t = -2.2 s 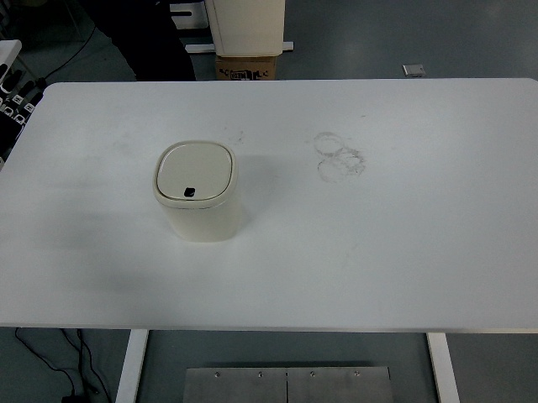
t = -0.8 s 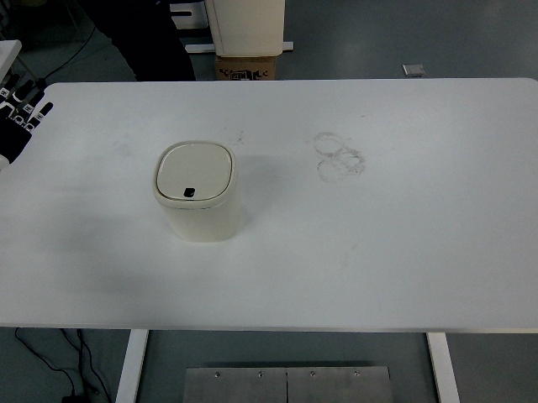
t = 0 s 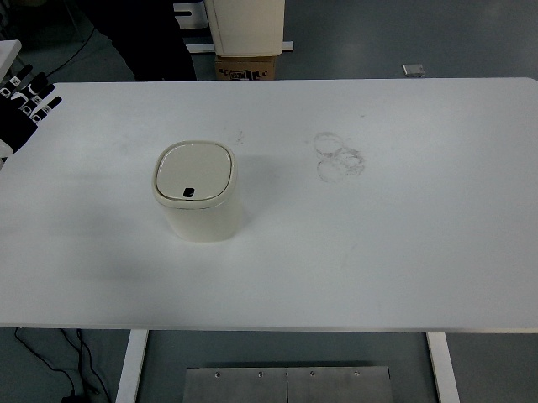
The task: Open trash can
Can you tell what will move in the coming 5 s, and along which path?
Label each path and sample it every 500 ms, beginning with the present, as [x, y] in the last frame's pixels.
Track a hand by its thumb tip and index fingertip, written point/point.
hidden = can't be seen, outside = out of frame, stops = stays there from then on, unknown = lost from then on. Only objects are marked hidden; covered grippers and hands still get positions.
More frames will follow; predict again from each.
cream trash can lid: [194, 171] [194, 171] [194, 171] [194, 171] [194, 171] [194, 171] [194, 171] [194, 171] [195, 172] [195, 172] [194, 158]
left black-and-white robot hand: [44, 74]/[61, 98] [77, 63]/[81, 78] [116, 102]/[119, 90] [124, 122]/[127, 100] [131, 141]/[134, 111] [154, 165]/[162, 132] [168, 195]/[179, 160] [169, 207]/[178, 172] [171, 214]/[181, 178] [173, 220]/[183, 185] [170, 199]/[179, 164]

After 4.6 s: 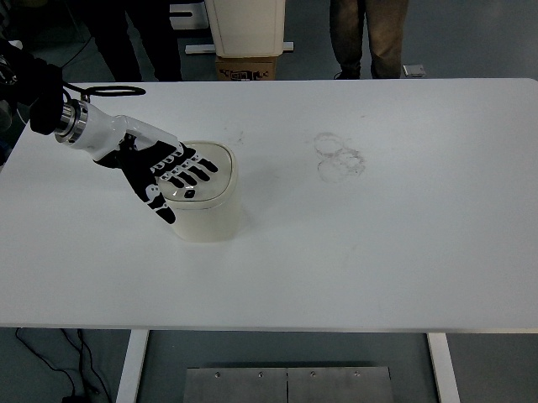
cream trash can lid: [195, 172] [193, 154] [192, 136] [192, 127] stops
left black-and-white robot hand: [173, 222]/[183, 186] [169, 193]/[178, 158] [165, 165]/[173, 129] [127, 103]/[140, 98] [92, 54]/[109, 79] outside outside [9, 67]/[21, 80] [20, 78]/[36, 94] [32, 89]/[52, 109] [37, 92]/[58, 112]

